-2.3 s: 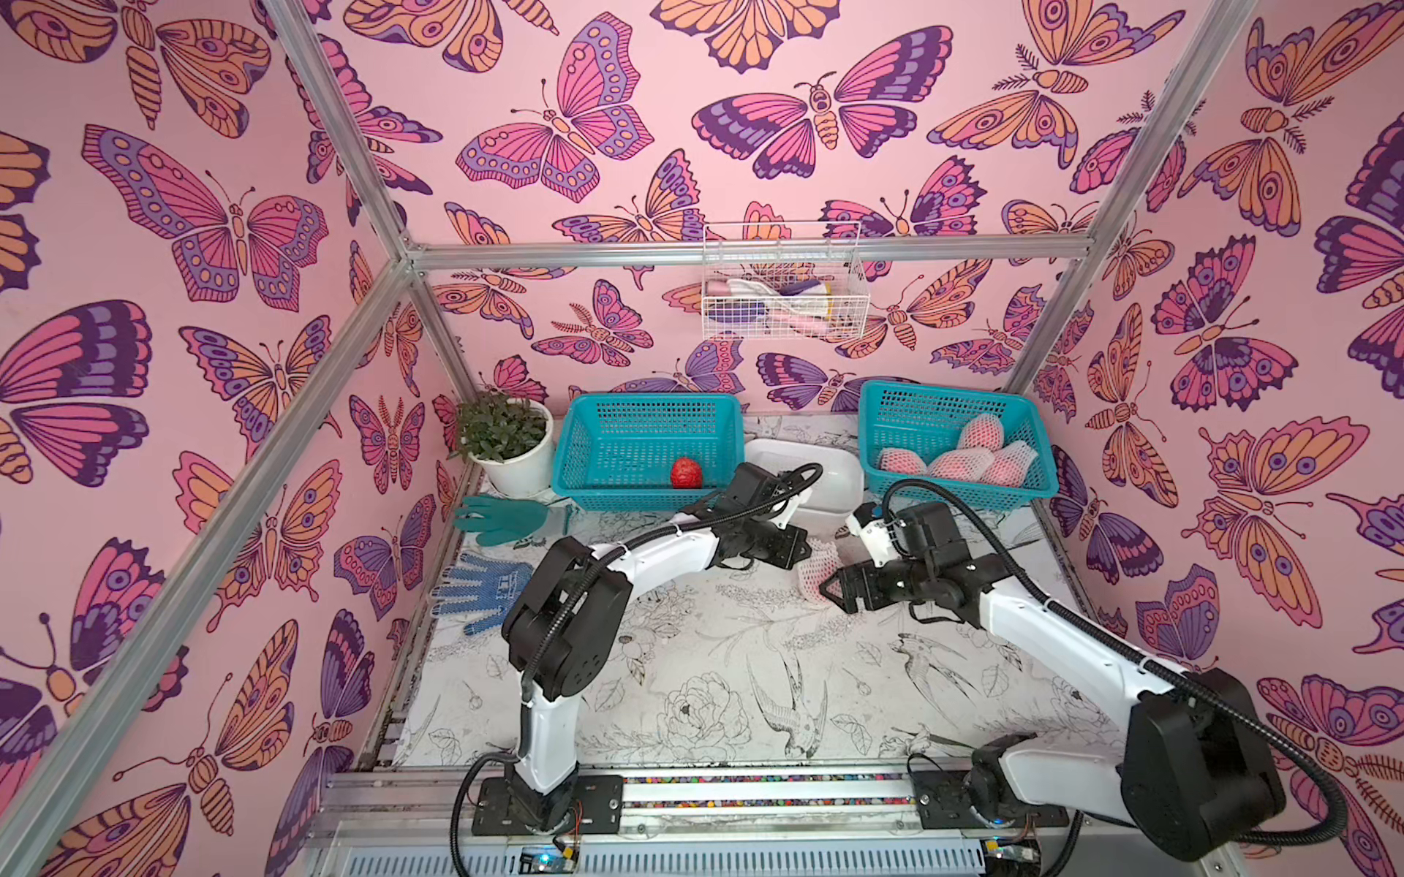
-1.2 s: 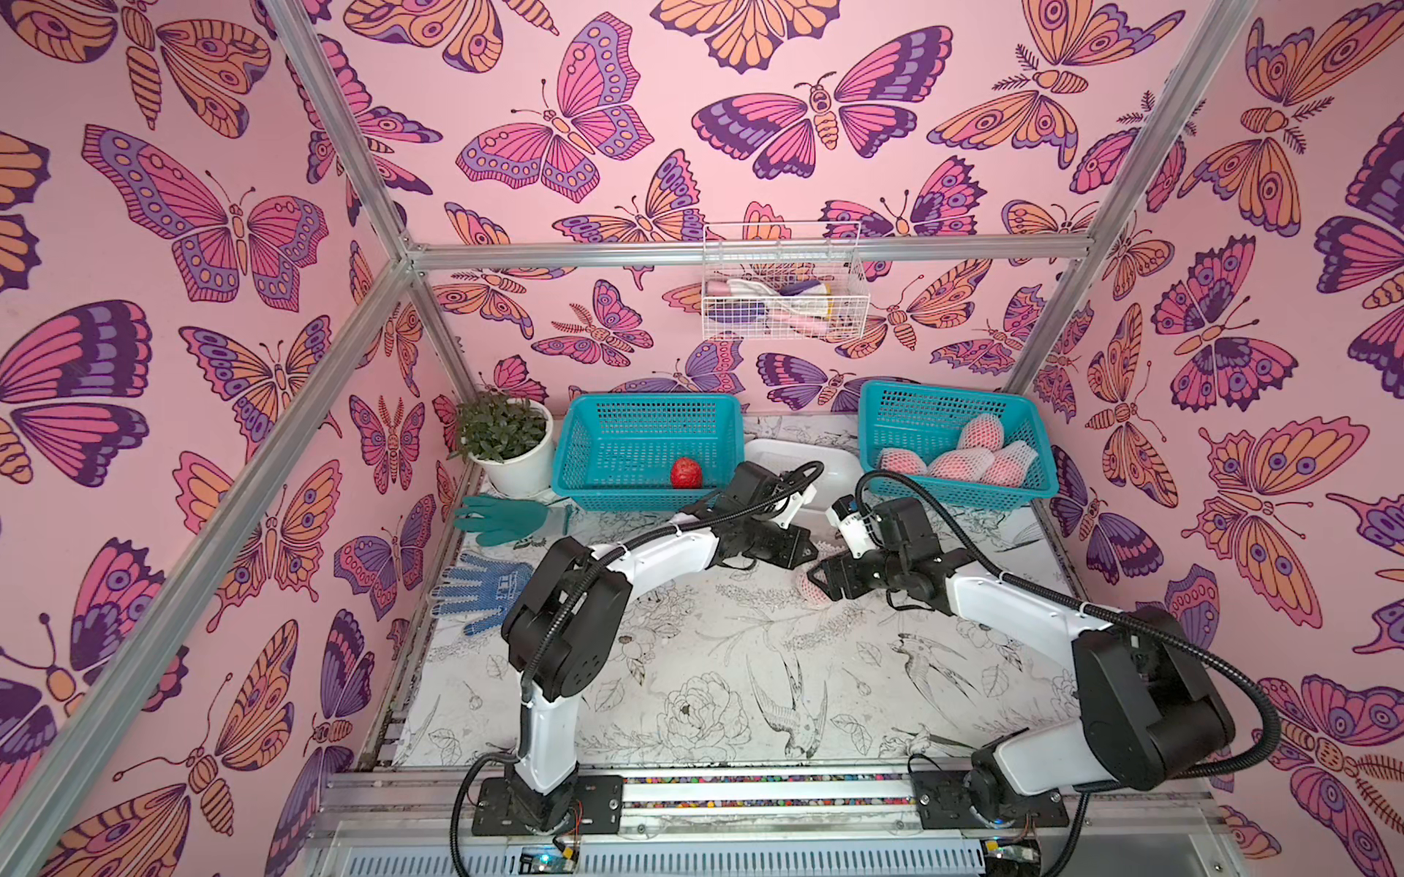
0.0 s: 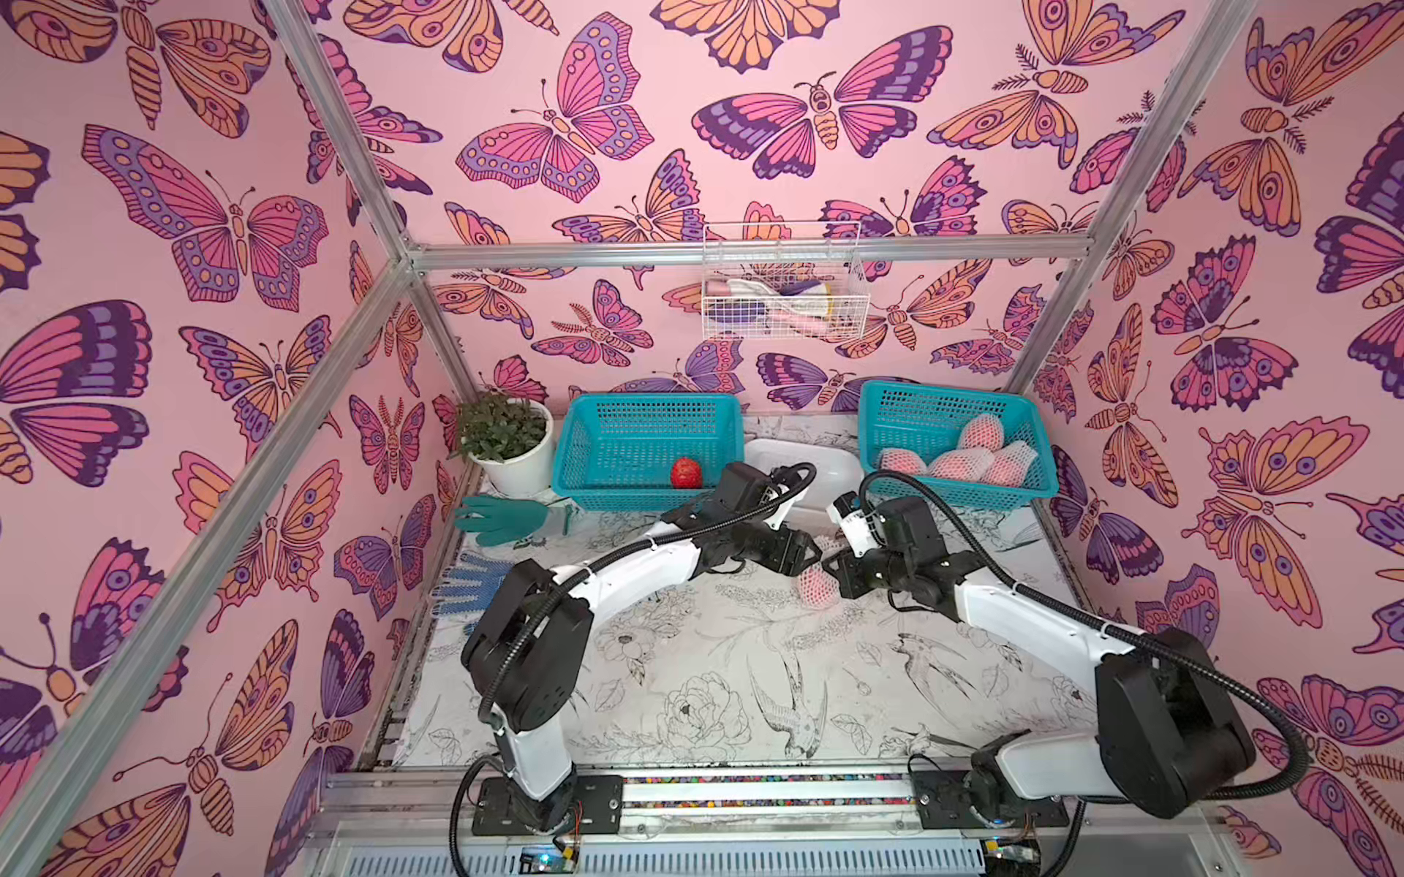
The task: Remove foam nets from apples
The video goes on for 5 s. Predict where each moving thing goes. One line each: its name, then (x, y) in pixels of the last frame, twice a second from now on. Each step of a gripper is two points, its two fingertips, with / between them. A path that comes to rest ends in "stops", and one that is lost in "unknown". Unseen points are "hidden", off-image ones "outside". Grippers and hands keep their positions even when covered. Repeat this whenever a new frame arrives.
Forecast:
white foam net: (816, 577) (819, 574) (820, 570) (825, 561) (829, 557) (831, 553) (833, 549) (835, 546) (838, 541) (828, 508) (816, 468)
robot's left gripper: (791, 544)/(820, 556) (784, 553)/(809, 567) (785, 555)/(810, 571) (778, 558)/(804, 574) (775, 558)/(802, 574) (775, 558)/(802, 575) (772, 560)/(799, 576) (770, 559)/(797, 576) (770, 559)/(797, 576) (766, 557)/(793, 574) (728, 533)/(757, 546)
robot's right gripper: (823, 566)/(824, 566) (822, 558)/(823, 558) (822, 557)/(823, 557) (834, 550)/(835, 550) (838, 544)/(839, 544) (841, 549)/(842, 549) (841, 544)/(842, 544) (841, 543)/(842, 542) (842, 537)/(843, 536) (841, 520)/(842, 520) (831, 451)/(832, 450)

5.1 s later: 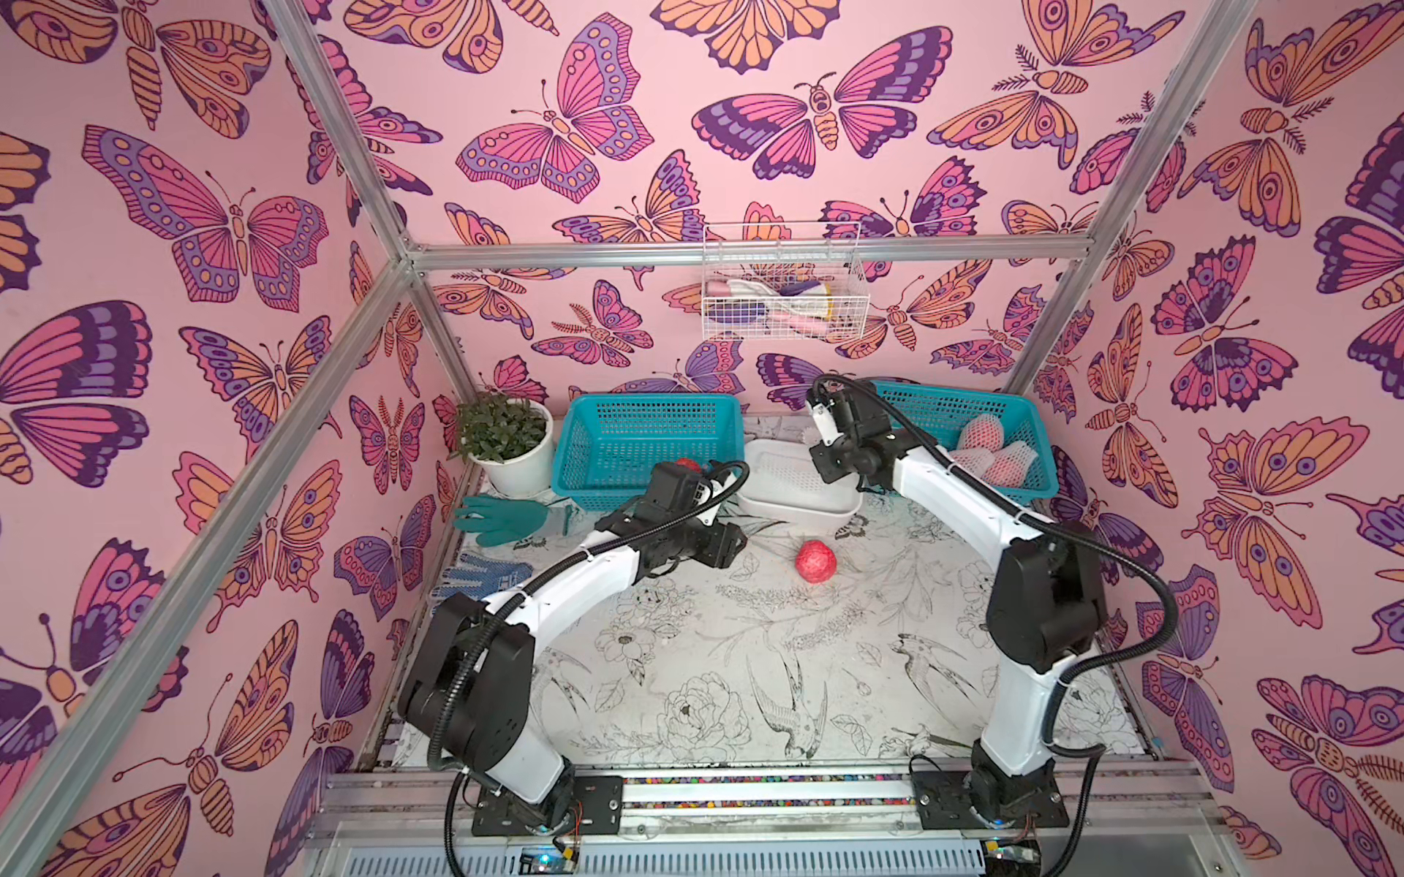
white foam net: (814, 460) (774, 471) (772, 480) (772, 478) (777, 478) stops
robot's left gripper: (716, 530)/(745, 542) (693, 531)/(723, 541) (690, 534)/(720, 545) (690, 535)/(721, 546) (690, 538)/(721, 549) (702, 539)/(733, 552) (733, 550)/(765, 571) (783, 560)/(813, 587) (801, 563)/(830, 588) stops
robot's right gripper: (826, 452)/(827, 451) (794, 471)/(795, 470) (777, 490)/(791, 479) (766, 490)/(791, 470) (778, 476)/(781, 474) (777, 492)/(780, 490) (783, 470)/(803, 460) (878, 469)/(914, 461) (910, 499)/(951, 496) (898, 499)/(938, 497) (891, 496)/(931, 493)

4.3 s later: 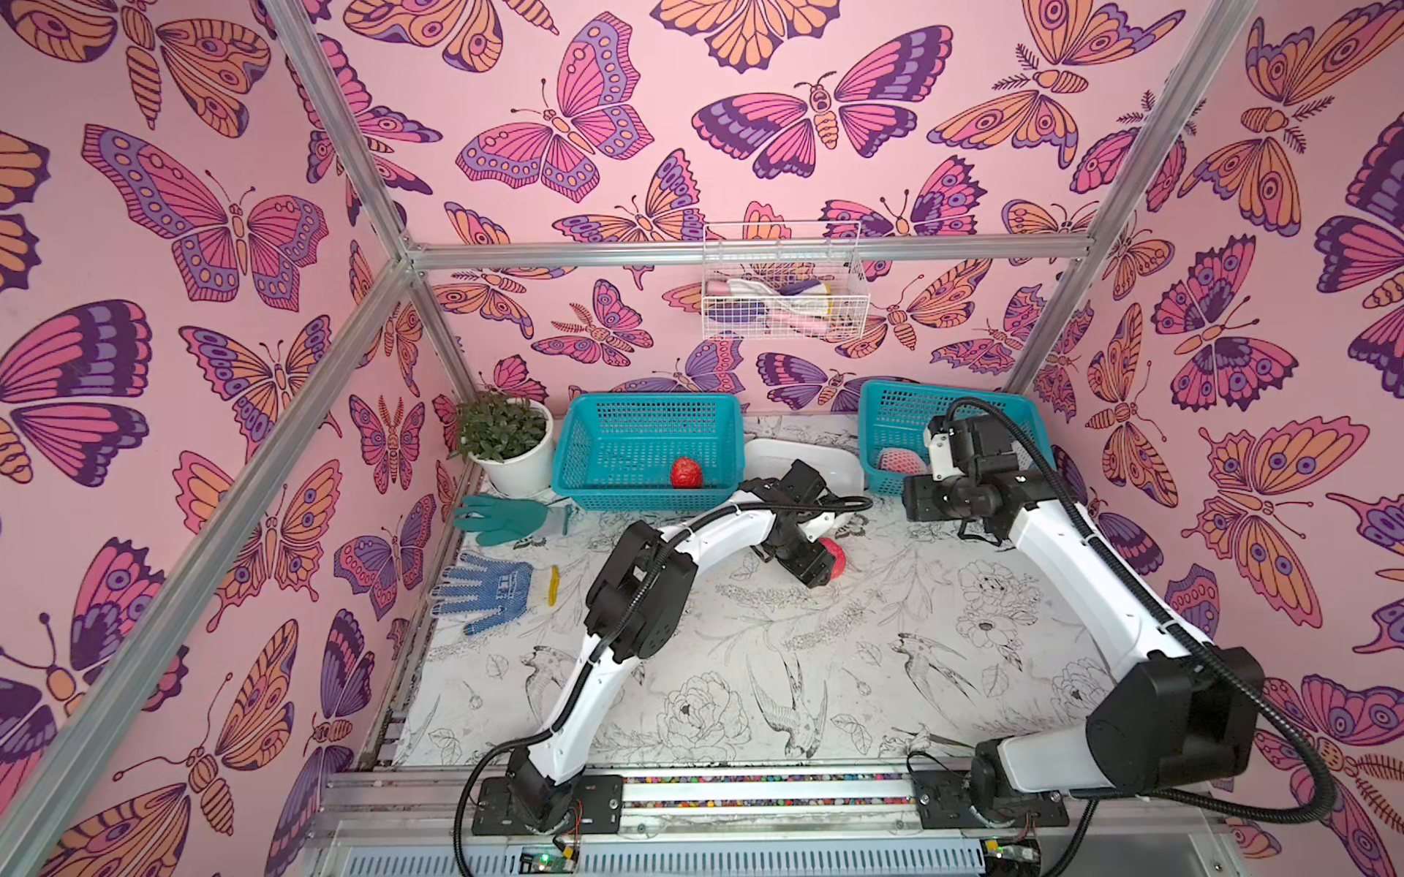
red apple: (825, 559) (825, 559) (820, 561) (814, 563) (742, 501) (676, 467) hidden hidden (647, 480) hidden hidden
red apple: (899, 465) (899, 465) (899, 465) (899, 465) (899, 465) (899, 465) (899, 464) (899, 463) (899, 465) (899, 487) (907, 496)
white foam net: (904, 465) (904, 465) (904, 465) (904, 465) (904, 465) (904, 465) (904, 464) (904, 463) (904, 465) (904, 487) (911, 496)
robot's left gripper: (800, 560)/(828, 583) (807, 558)/(836, 579) (814, 561)/(837, 577) (800, 567)/(822, 584) (695, 476)/(722, 481) (649, 473)/(675, 470) (639, 486)/(670, 484) (631, 488)/(675, 486) (625, 479)/(671, 478) (631, 485)/(681, 491) (654, 496)/(704, 507)
robot's right gripper: (903, 498)/(944, 496) (892, 498)/(932, 496) (889, 494)/(929, 492) (892, 491)/(932, 489) (892, 489)/(931, 487) (889, 489)/(928, 488) (887, 464)/(925, 462) (880, 464)/(915, 462) (893, 470)/(921, 469) (905, 498)/(933, 498) (914, 506)/(946, 508)

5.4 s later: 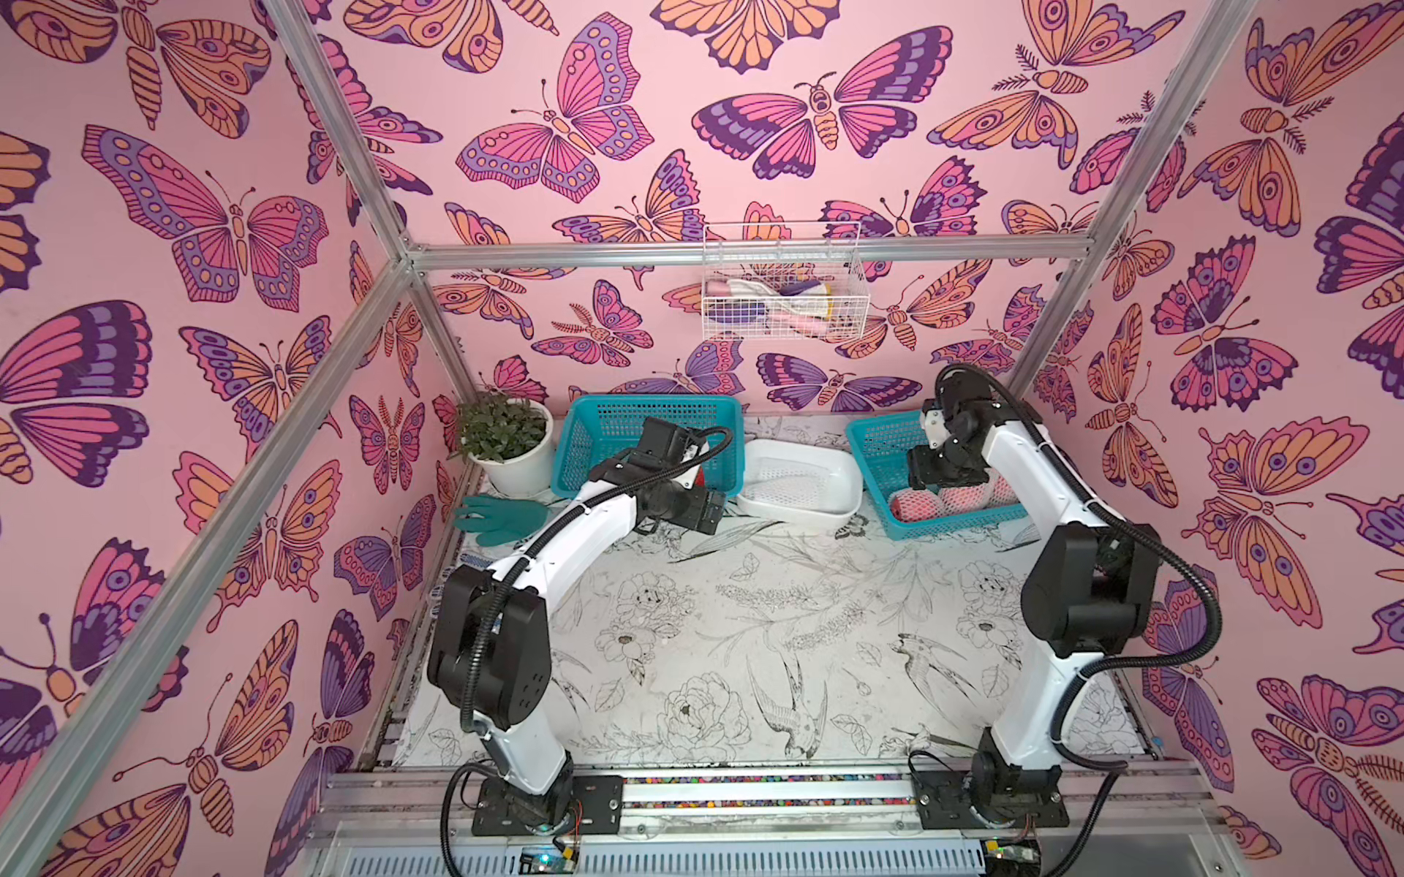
red apple: (913, 504) (914, 503) (915, 502) (915, 502) (910, 502) (899, 496) (887, 490) (875, 485) (811, 553) (780, 584) (778, 585)
white foam net: (917, 504) (918, 503) (919, 502) (919, 502) (915, 500) (904, 495) (893, 490) (882, 485) (817, 551) (785, 581) (783, 582)
robot's left gripper: (671, 500)/(720, 515) (672, 503)/(721, 517) (673, 505)/(720, 519) (673, 505)/(720, 519) (675, 507)/(723, 522) (681, 511)/(728, 527) (699, 510)/(745, 530) (713, 519)/(755, 541) (692, 556)/(734, 580) (687, 574)/(730, 598) (703, 563)/(745, 585)
robot's right gripper: (908, 483)/(944, 481) (895, 505)/(928, 495) (914, 499)/(925, 495) (919, 500)/(919, 500) (924, 486)/(924, 486) (927, 477)/(928, 477) (929, 467)/(929, 467) (889, 465)/(889, 465) (822, 540)/(822, 540) (788, 569)/(788, 569) (784, 568)/(784, 568)

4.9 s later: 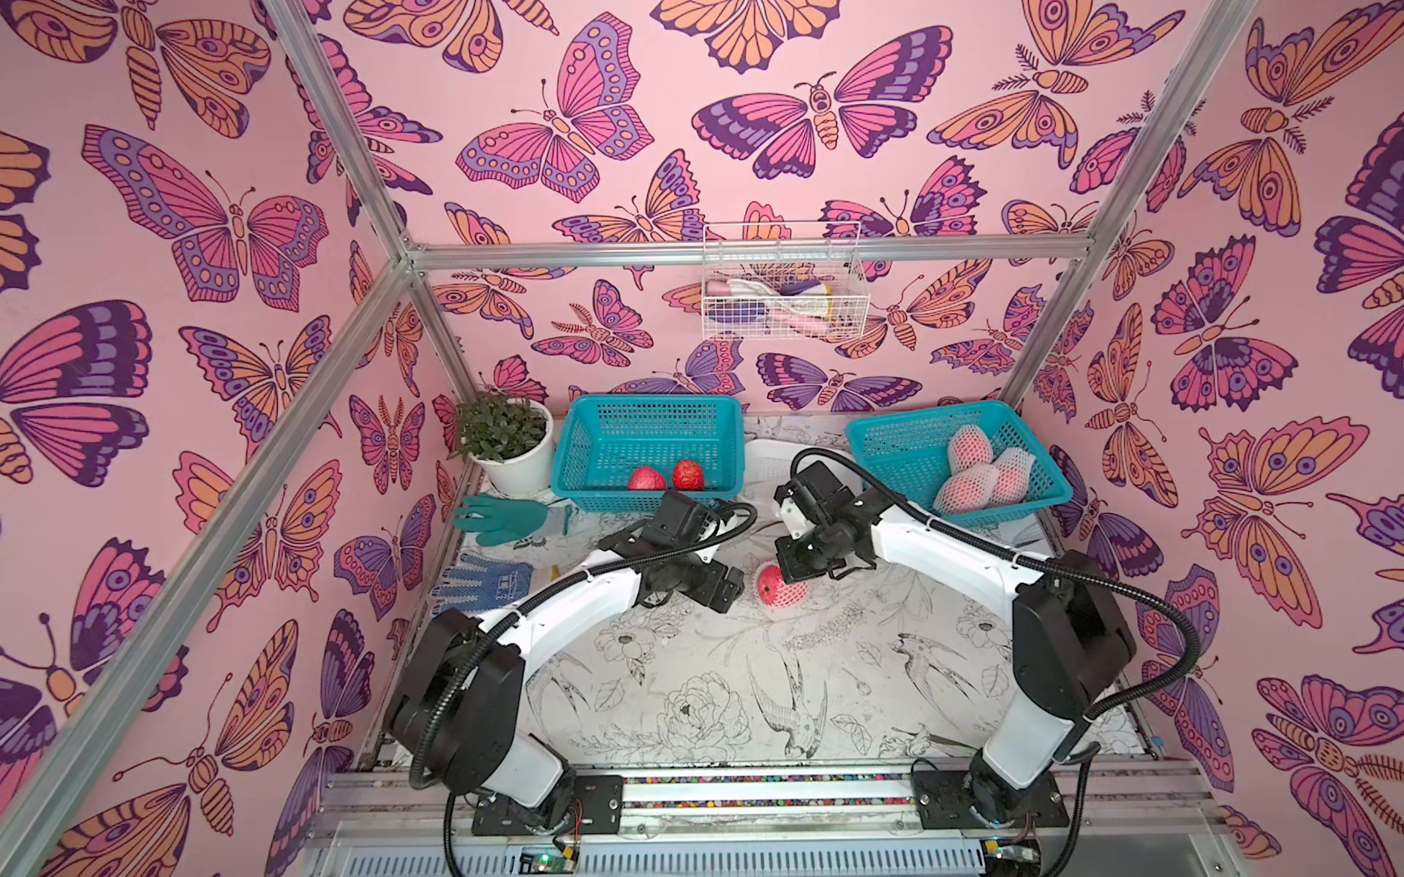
red apple: (777, 585) (785, 581) (792, 574) stops
robot's left gripper: (698, 567)/(741, 590) (728, 550)/(764, 569) (749, 554)/(777, 568) (765, 559)/(782, 567) (776, 560)/(779, 561) (783, 563)/(784, 563) stops
robot's right gripper: (782, 572)/(782, 572) (798, 562)/(798, 562) (808, 558)/(808, 558) (808, 559)/(811, 559) (807, 555)/(824, 553) (811, 572)/(835, 565) (800, 576)/(839, 560) (791, 582)/(828, 561) (790, 590)/(827, 566) (799, 583)/(823, 568) (805, 574)/(812, 569)

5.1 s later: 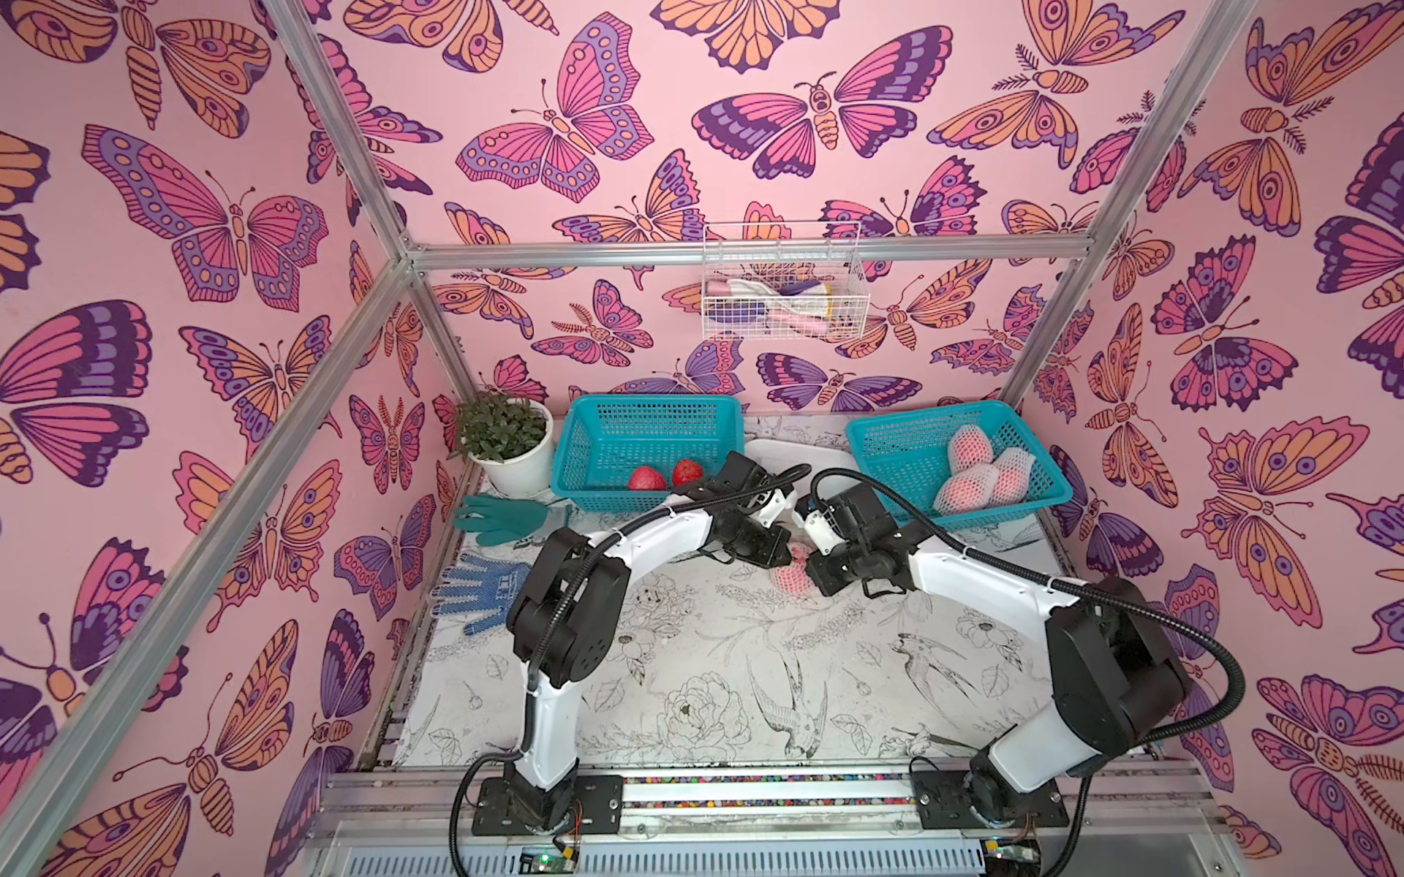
white foam net: (794, 568) (792, 567) (790, 566) (790, 566) (790, 563) (790, 557) (801, 520) (805, 480) (805, 484) (795, 497) (798, 494)
robot's left gripper: (790, 562)/(791, 562) (790, 557)/(791, 558) (792, 555)/(793, 555) (792, 558)/(793, 558) (792, 557)/(793, 557) (792, 548)/(793, 548) (779, 525)/(788, 527) (739, 489)/(772, 498) (711, 525)/(743, 531) (712, 526)/(743, 533) (715, 539)/(752, 552)
robot's right gripper: (806, 572)/(810, 570) (804, 564)/(805, 564) (800, 560)/(801, 560) (796, 559)/(797, 559) (795, 560)/(796, 560) (797, 552)/(798, 552) (817, 532)/(818, 532) (835, 461)/(836, 461) (831, 480)/(831, 479) (819, 508)/(819, 508) (814, 508)/(830, 495)

